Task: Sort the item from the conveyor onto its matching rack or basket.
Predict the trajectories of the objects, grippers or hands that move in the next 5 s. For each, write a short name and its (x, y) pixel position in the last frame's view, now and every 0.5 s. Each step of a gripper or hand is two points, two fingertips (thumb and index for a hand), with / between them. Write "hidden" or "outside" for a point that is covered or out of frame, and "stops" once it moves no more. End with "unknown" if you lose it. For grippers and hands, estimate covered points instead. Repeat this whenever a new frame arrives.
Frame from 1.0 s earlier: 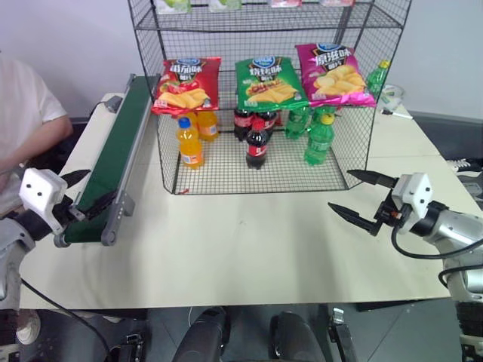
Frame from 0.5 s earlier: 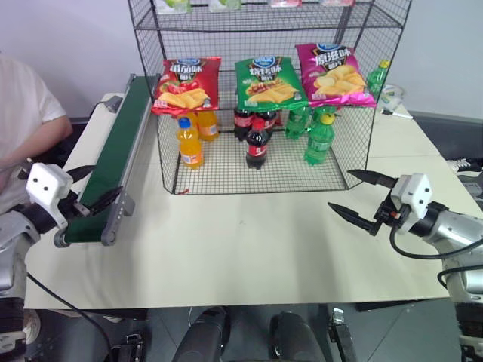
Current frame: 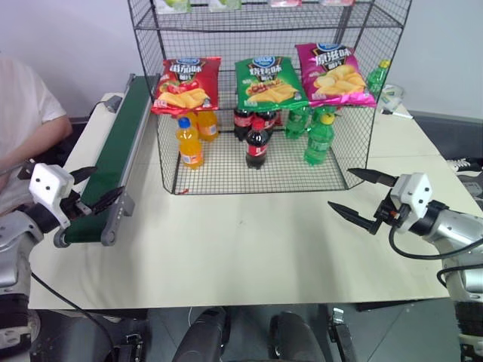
red chip bag: (187, 85) (187, 85) (187, 85) (183, 73) (35, 77) (122, 62) (136, 85) (135, 91) (131, 101) (126, 112) (120, 127)
left gripper: (97, 168)/(125, 186) (103, 167)/(128, 186) (103, 174)/(128, 194) (107, 174)/(133, 192) (112, 172)/(138, 190) (110, 176)/(136, 193) (109, 178)/(136, 195) (111, 177)/(137, 195) (95, 191)/(123, 211) (66, 214)/(96, 235) (44, 233)/(73, 254)
right gripper: (347, 170)/(328, 201) (347, 168)/(327, 199) (343, 167)/(325, 200) (341, 167)/(322, 199) (340, 169)/(320, 200) (338, 167)/(319, 200) (323, 173)/(309, 207) (293, 189)/(289, 225) (278, 191)/(277, 227) (275, 193)/(273, 228) (273, 195)/(270, 229)
human hand: outside outside (18, 100)/(24, 109) (103, 66)/(113, 79) (13, 26)/(15, 39) (110, 56)/(117, 66) (120, 85)/(125, 93) (87, 86)/(91, 93) outside outside outside

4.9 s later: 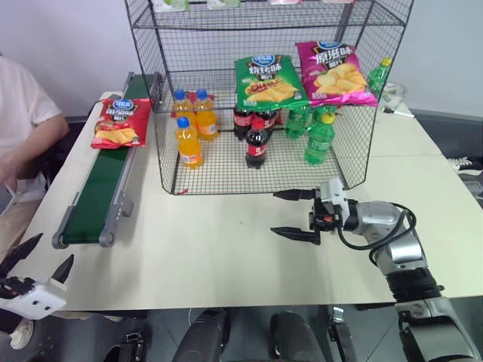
red chip bag: (122, 124) (114, 141) (107, 158) (100, 175) (92, 198) (85, 216) (94, 207) (124, 166) (169, 100) (197, 78) (196, 79)
left gripper: (43, 233)/(73, 254) (45, 232)/(74, 252) (48, 230)/(75, 250) (50, 228)/(76, 247) (55, 226)/(82, 246) (64, 224)/(85, 242) (84, 216)/(88, 222) (110, 166)/(113, 173) (153, 97)/(158, 104) (191, 74)/(194, 80) (188, 81)/(198, 88)
right gripper: (273, 195)/(270, 228) (272, 196)/(269, 230) (272, 198)/(268, 232) (271, 200)/(267, 234) (271, 200)/(267, 234) (271, 200)/(267, 234) (274, 195)/(269, 229) (288, 173)/(274, 205) (308, 145)/(284, 173) (309, 140)/(282, 167) (311, 140)/(284, 167)

